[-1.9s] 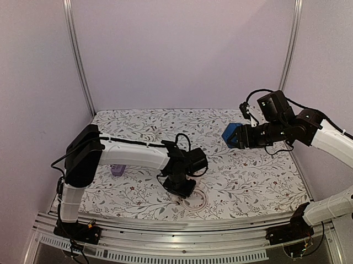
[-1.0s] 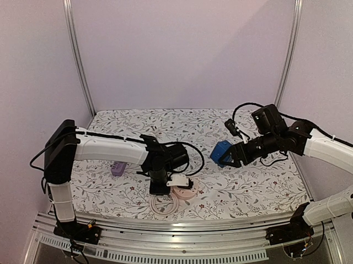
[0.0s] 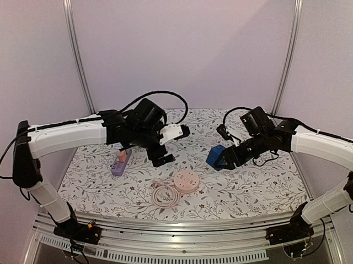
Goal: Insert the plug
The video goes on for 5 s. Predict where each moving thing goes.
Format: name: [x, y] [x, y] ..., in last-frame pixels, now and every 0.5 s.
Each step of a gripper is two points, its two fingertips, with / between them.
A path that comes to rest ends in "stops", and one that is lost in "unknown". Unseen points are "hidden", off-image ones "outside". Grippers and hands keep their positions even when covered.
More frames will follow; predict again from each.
blue cube plug adapter: [217, 158] [210, 154] [198, 166] [195, 173] [194, 173] [193, 172] [192, 172] [193, 169] [194, 167] [194, 170] [194, 172]
robot's left gripper: [166, 136]/[173, 160] [120, 128]/[141, 132] [99, 128]/[120, 124] [104, 142]/[123, 139] [106, 144]/[125, 142] [107, 145]/[125, 143] [107, 145]/[125, 144] [108, 146]/[126, 145] [111, 148]/[128, 147] stops
robot's right gripper: [215, 165]/[224, 160] [208, 158]/[217, 153] [197, 174]/[205, 167] [194, 181]/[202, 174] [192, 179]/[200, 173] [191, 181]/[199, 174] [191, 180]/[200, 173] [193, 178]/[202, 171] [192, 176]/[201, 169] [193, 178]/[201, 170] [193, 180]/[202, 173]

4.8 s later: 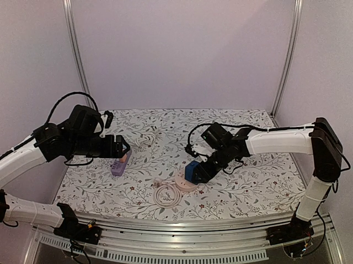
robot's left gripper: [112, 149]/[129, 148] [112, 149]/[130, 148] [112, 148]/[130, 148] [113, 149]/[131, 148] [114, 148]/[132, 148] [114, 149]/[132, 148] [115, 149]/[133, 149] [116, 150]/[133, 149] [117, 150]/[135, 151] [120, 149]/[138, 149] [123, 147]/[141, 148]

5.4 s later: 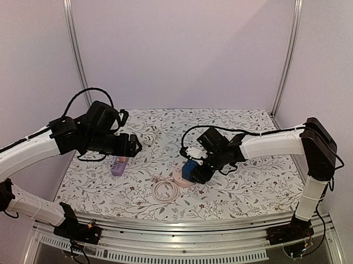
blue cube plug adapter: [191, 170] [183, 167] [183, 166] [187, 167] [191, 169] stops
round pink power strip: [185, 175] [177, 172] [177, 171] [182, 171] stops
robot's left gripper: [123, 147]/[141, 148] [121, 147]/[139, 148] [121, 149]/[139, 149] [125, 149]/[143, 150] [126, 147]/[144, 148] [126, 145]/[143, 145] [125, 146]/[143, 146] [126, 146]/[143, 147] [125, 150]/[143, 150] [128, 152]/[146, 153] [132, 153]/[149, 155]
robot's right gripper: [192, 180]/[199, 170] [185, 180]/[192, 171] [181, 176]/[190, 169] [188, 176]/[198, 168] [185, 175]/[201, 163] [187, 164]/[201, 155] [190, 161]/[197, 157] [186, 163]/[192, 159] [189, 165]/[194, 160] [190, 167]/[194, 164] [189, 167]/[193, 163]

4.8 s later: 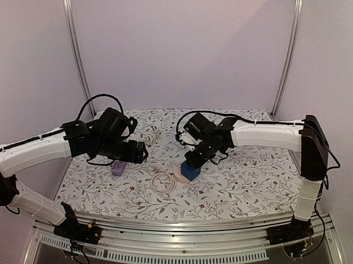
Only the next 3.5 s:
robot's left gripper: [130, 153]/[148, 155] [132, 151]/[150, 153] [127, 148]/[145, 150] [122, 143]/[140, 145] [96, 131]/[119, 131] [69, 126]/[94, 126] [60, 136]/[84, 136] [57, 144]/[80, 141]
robot's right gripper: [189, 169]/[194, 165] [187, 166]/[192, 162] [178, 156]/[185, 151] [176, 142]/[187, 136] [204, 125]/[225, 121] [233, 119]/[254, 122] [250, 116]/[269, 124] [250, 111]/[268, 120]

